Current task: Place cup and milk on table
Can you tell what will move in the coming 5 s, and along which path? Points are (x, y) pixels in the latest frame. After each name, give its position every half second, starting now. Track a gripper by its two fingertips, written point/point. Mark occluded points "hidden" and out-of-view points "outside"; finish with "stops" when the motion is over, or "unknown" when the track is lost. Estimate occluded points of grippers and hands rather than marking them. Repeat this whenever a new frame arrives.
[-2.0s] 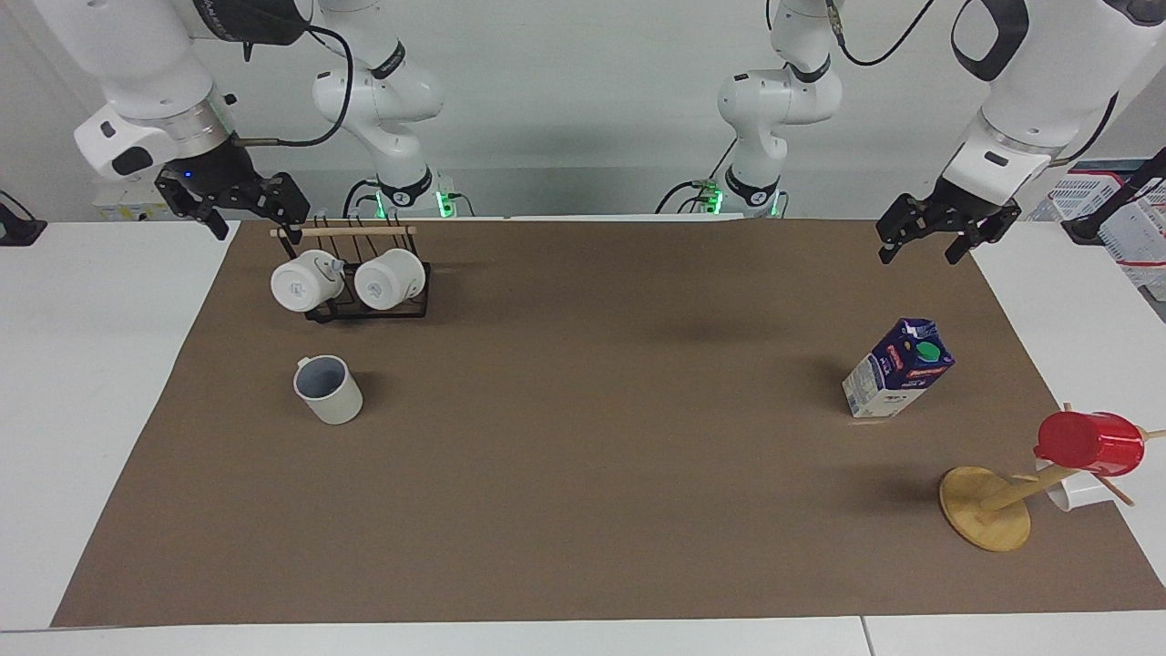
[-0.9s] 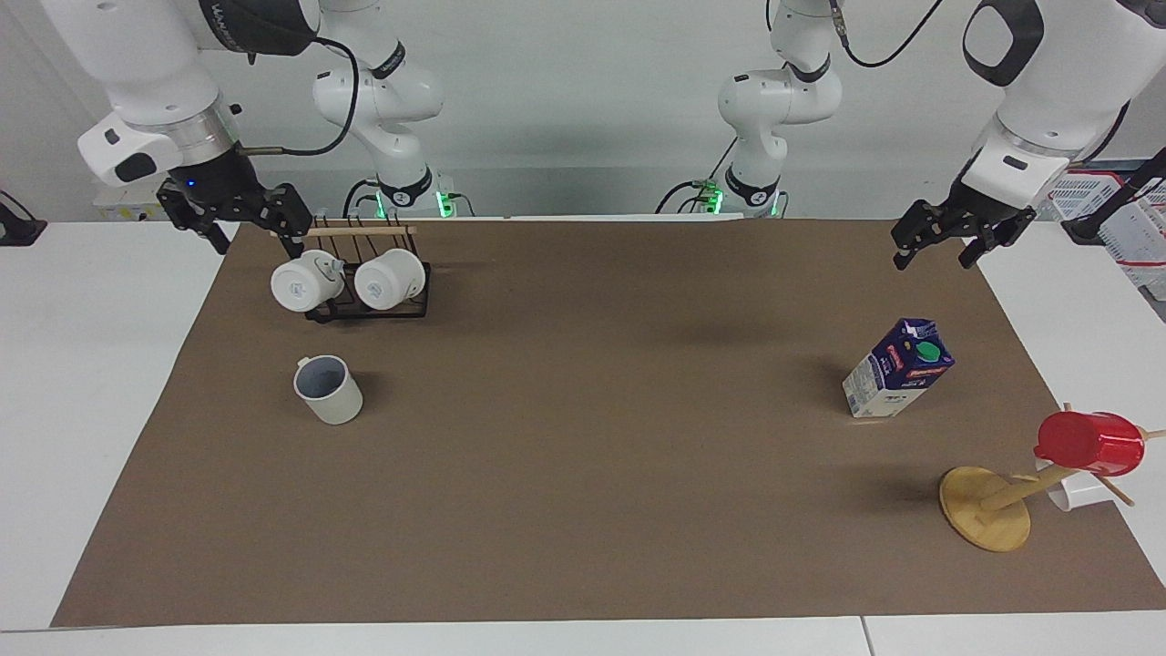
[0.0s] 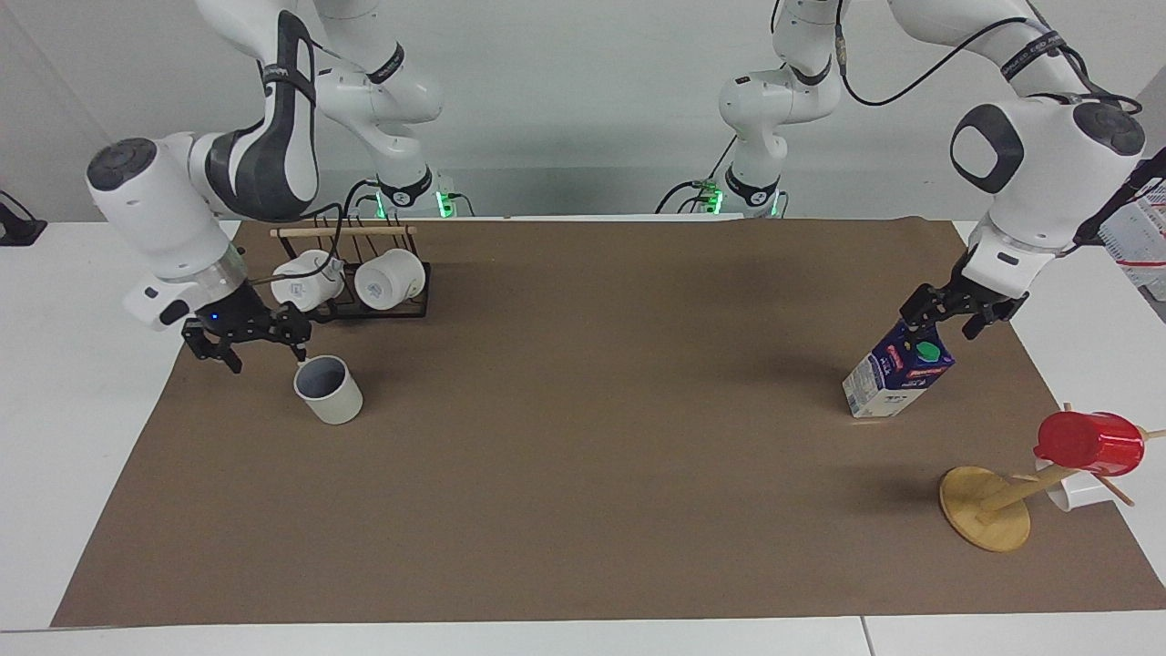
white mug with dark interior: (328, 390) (328, 390) (328, 390) (329, 389) (342, 374) (455, 370) (522, 390) (548, 393) stops
blue and white milk carton: (896, 370) (896, 370) (896, 370) (897, 372) (900, 373) (918, 357) (920, 352) (903, 355) (856, 359) (773, 365) (669, 372)
robot's left gripper: (913, 339)/(968, 336) (896, 354)/(950, 351) (893, 360)/(946, 356) (904, 362)/(935, 360) (911, 360)/(935, 358) (933, 335)/(959, 333) (935, 329)/(961, 328) (925, 331)/(951, 329) (863, 336)/(889, 333) (768, 348)/(793, 344) (654, 350)/(678, 344)
robot's right gripper: (241, 369)/(301, 358) (270, 390)/(325, 378) (281, 396)/(327, 385) (299, 400)/(317, 396) (310, 379)/(313, 378) (429, 369)/(432, 369) (496, 388)/(499, 388) (524, 390)/(526, 390) (525, 395)/(528, 395) (481, 391)/(517, 393) (358, 333)/(419, 339)

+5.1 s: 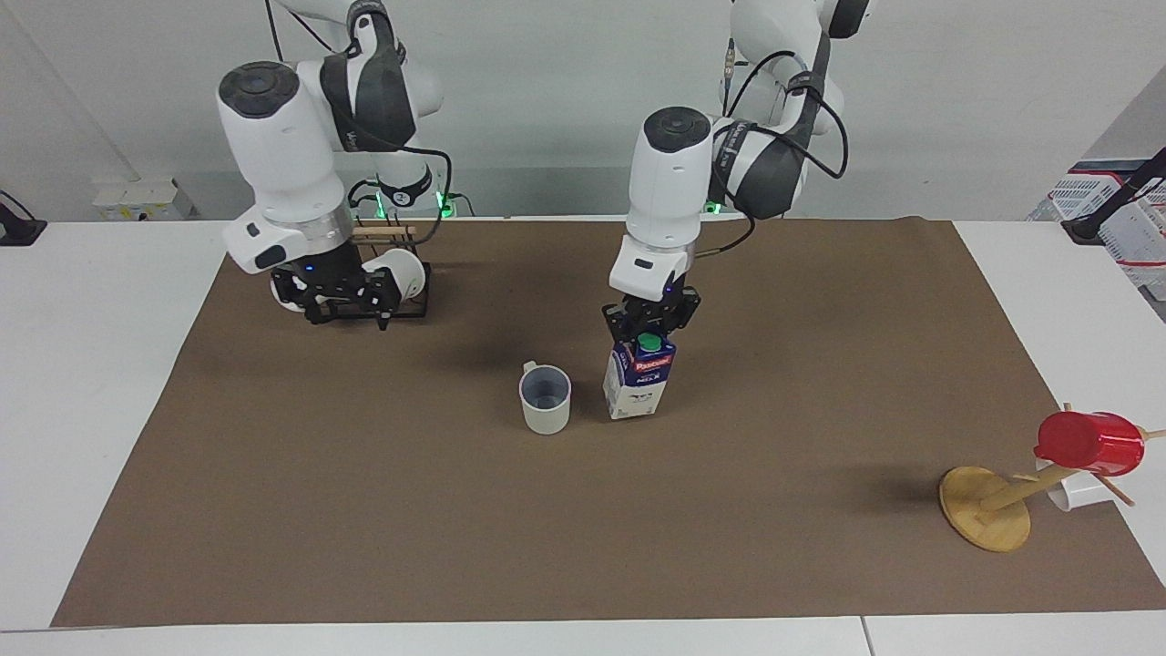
blue and white milk carton: (639, 374) (617, 383) stops
robot's left gripper: (633, 356)/(657, 350) (609, 369)/(633, 363) (606, 372)/(630, 366) (602, 372)/(631, 365) (587, 366)/(642, 354) (641, 337)/(699, 326) (768, 318)/(828, 311) (875, 281)/(939, 279) (906, 254)/(972, 254) stops
robot's right gripper: (320, 320)/(382, 325) (231, 276)/(293, 284) (219, 223)/(286, 231) (228, 231)/(295, 238) (240, 234)/(306, 235) (232, 234)/(299, 237) stops

